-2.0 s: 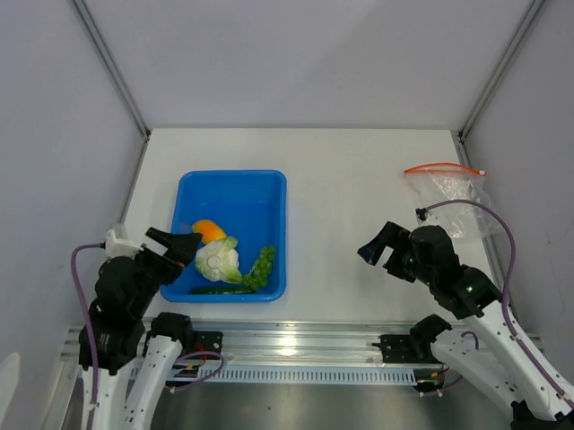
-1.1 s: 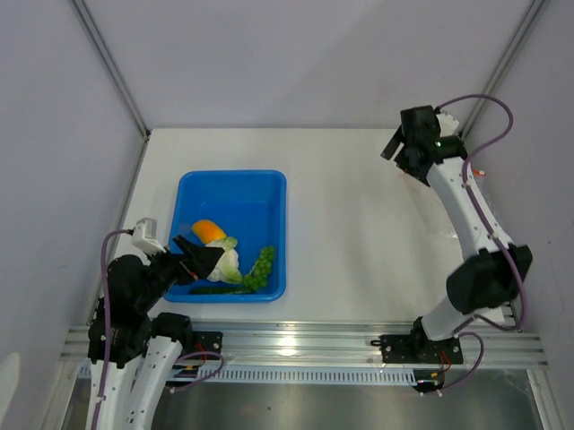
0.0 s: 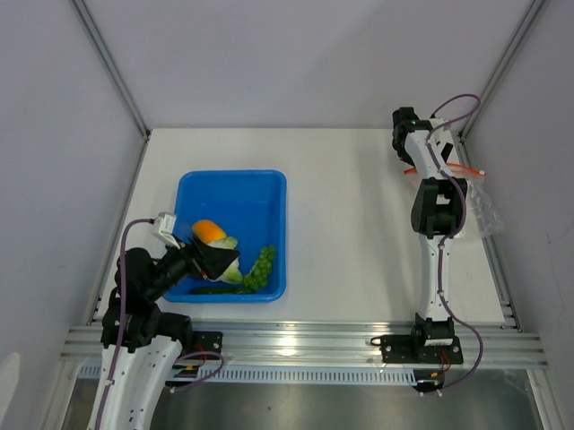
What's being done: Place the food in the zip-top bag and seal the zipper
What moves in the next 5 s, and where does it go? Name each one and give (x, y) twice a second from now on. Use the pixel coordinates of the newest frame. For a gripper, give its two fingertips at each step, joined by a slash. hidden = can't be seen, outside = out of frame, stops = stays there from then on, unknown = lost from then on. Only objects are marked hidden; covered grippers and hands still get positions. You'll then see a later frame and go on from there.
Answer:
clear zip-top bag with orange zipper: (454, 201) (457, 210) (443, 217) (374, 209) (358, 220) (352, 221) (346, 226) (347, 229) (347, 233) stops
robot's left gripper: (219, 248)/(237, 249) (219, 251)/(238, 253) (224, 257)/(240, 259) (222, 260)/(239, 252) (218, 251)/(238, 239) (201, 254)/(224, 231) (209, 258)/(239, 242) (239, 263)/(264, 254) (244, 264)/(265, 259) (251, 267)/(263, 265) (259, 269)/(259, 269)
robot's right gripper: (422, 166)/(443, 176) (434, 189)/(434, 189) (415, 192)/(415, 192) (351, 208)/(351, 208) (336, 226)/(336, 226) (337, 225)/(337, 225) (334, 230)/(334, 230) (335, 232)/(335, 232) (336, 238)/(336, 238) stops

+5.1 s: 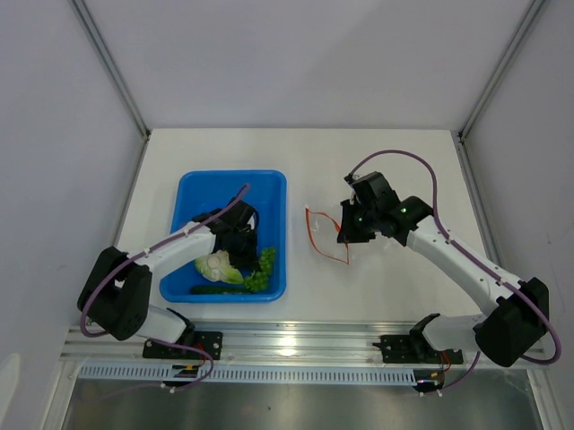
clear zip-top bag with orange zipper: (349, 235) (349, 235) (350, 236) (346, 237) (344, 239) (340, 241) (337, 244) (334, 247) (332, 249) (331, 256) (330, 264)
green grape bunch: (261, 271) (257, 261) (264, 231) (282, 220) (293, 221) (306, 227) (314, 229) (316, 231) (315, 234) (316, 248) (325, 268)
robot's left gripper: (259, 270)/(259, 270) (257, 248)/(257, 248) (264, 216)/(264, 216) (282, 202)/(282, 202) (293, 203)/(293, 203) (308, 210)/(308, 210) (315, 213)/(315, 213) (318, 214)/(318, 214) (317, 219)/(317, 219) (314, 228)/(315, 228) (305, 229)/(321, 219)
robot's right gripper: (338, 240)/(338, 240) (338, 240)/(338, 240) (340, 242)/(340, 242) (335, 244)/(335, 244) (329, 241)/(329, 241) (329, 238)/(329, 238) (329, 239)/(329, 239) (329, 242)/(329, 242) (327, 248)/(327, 248) (327, 255)/(327, 255) (325, 255)/(325, 255)

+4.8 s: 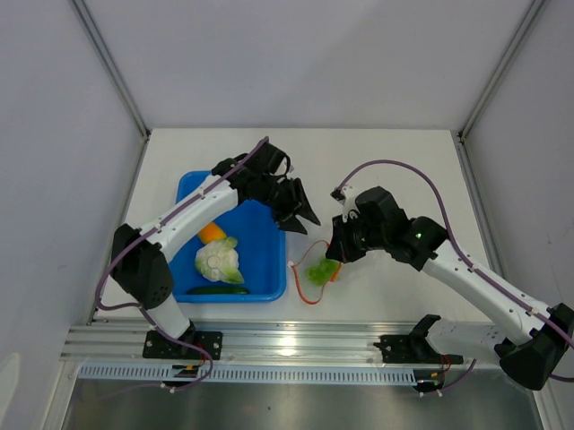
clear zip-top bag with orange zipper: (328, 267) (335, 258) (342, 244) (347, 241) (351, 240) (353, 238) stops
green grape bunch: (323, 271) (330, 262) (330, 254) (338, 250) (344, 248) (346, 245) stops
orange-yellow mango: (209, 232) (209, 232) (209, 232) (209, 232) (209, 232) (209, 232) (209, 232) (210, 232) (212, 231) (214, 231) (220, 219)
robot's left gripper: (307, 232)/(319, 224) (300, 221)/(313, 214) (311, 237)/(323, 234) (308, 241)/(321, 238) (275, 220)/(292, 215) (229, 222)/(255, 211) (206, 229)/(234, 214) (204, 232)/(229, 217) (203, 240)/(226, 225) (207, 239)/(224, 228) (210, 230)/(228, 219)
robot's right gripper: (326, 255)/(326, 255) (332, 245)/(332, 245) (341, 220)/(341, 220) (345, 215)/(345, 215) (353, 217)/(353, 217) stops

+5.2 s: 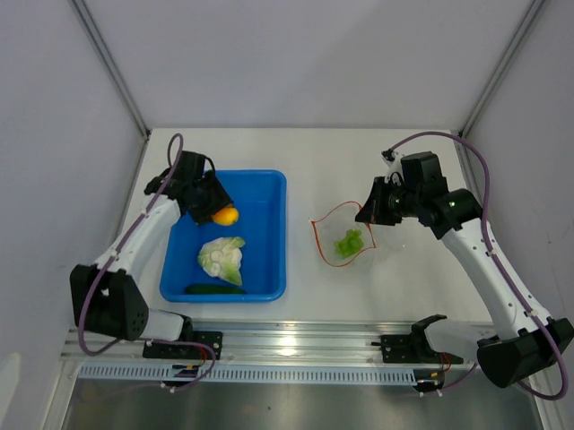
orange-yellow mango: (222, 213) (264, 204) (300, 215) (322, 237) (335, 235) (339, 235) (345, 254) stops
robot's left gripper: (214, 219)/(231, 206) (259, 213)/(274, 205) (307, 228)/(319, 223) (319, 248)/(332, 242) (329, 243)/(344, 236) (332, 242)/(349, 235) (327, 241)/(352, 232) (317, 237)/(345, 232) (266, 218)/(297, 212) (213, 241)/(247, 238) (206, 243)/(238, 243)

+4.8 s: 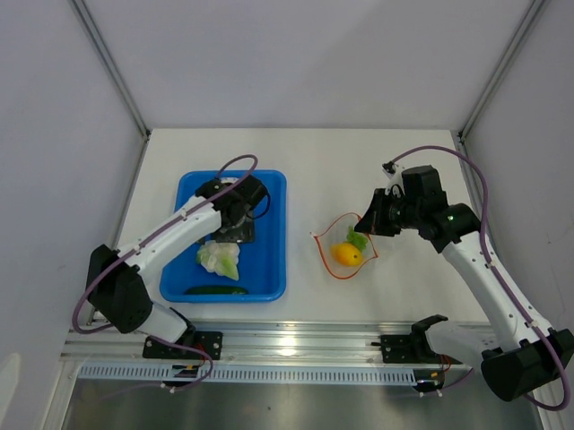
clear zip-top bag with orange zipper: (356, 245) (356, 245) (356, 245) (357, 245) (357, 245) (357, 245) (355, 245) (355, 244) (356, 244) (362, 245) (372, 249)
green grape bunch: (355, 240) (355, 240) (355, 240) (355, 240) (355, 240) (355, 240) (354, 242) (353, 245) (354, 246) (369, 255) (384, 261)
orange-yellow mango: (347, 254) (347, 254) (347, 254) (347, 254) (347, 254) (347, 254) (346, 254) (342, 255) (342, 257) (347, 260) (355, 265)
white cauliflower with green leaves: (220, 255) (220, 255) (220, 255) (218, 255) (221, 254) (247, 228) (292, 203) (332, 234) (335, 241) (340, 241) (347, 243)
robot's left gripper: (205, 242)/(238, 241) (210, 247)/(241, 249) (210, 253)/(240, 254) (210, 253)/(236, 255) (222, 254)/(226, 254) (240, 220)/(248, 219) (290, 204)/(297, 203) (327, 234)/(332, 234) (329, 243)/(334, 243) (335, 241)/(342, 240) (349, 246)/(354, 244)

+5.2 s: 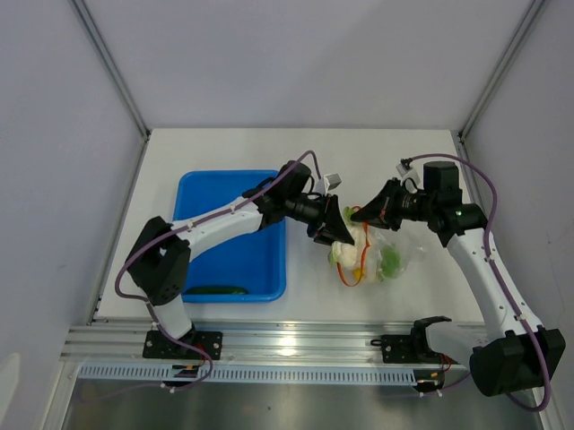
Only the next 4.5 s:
clear zip-top bag with orange zipper: (375, 250) (356, 239) stops
green grape bunch: (388, 262) (365, 251) (359, 248) hidden hidden hidden hidden hidden hidden hidden
orange-yellow mango: (358, 267) (345, 260) stops
robot's left gripper: (349, 247)/(354, 244) (344, 239)/(349, 234) (348, 234)/(353, 230) (347, 239)/(353, 235) (329, 243)/(354, 234) (319, 242)/(331, 240) (320, 256)/(323, 255) (322, 260)/(327, 258) (323, 261)/(330, 260) (332, 255)/(332, 255)

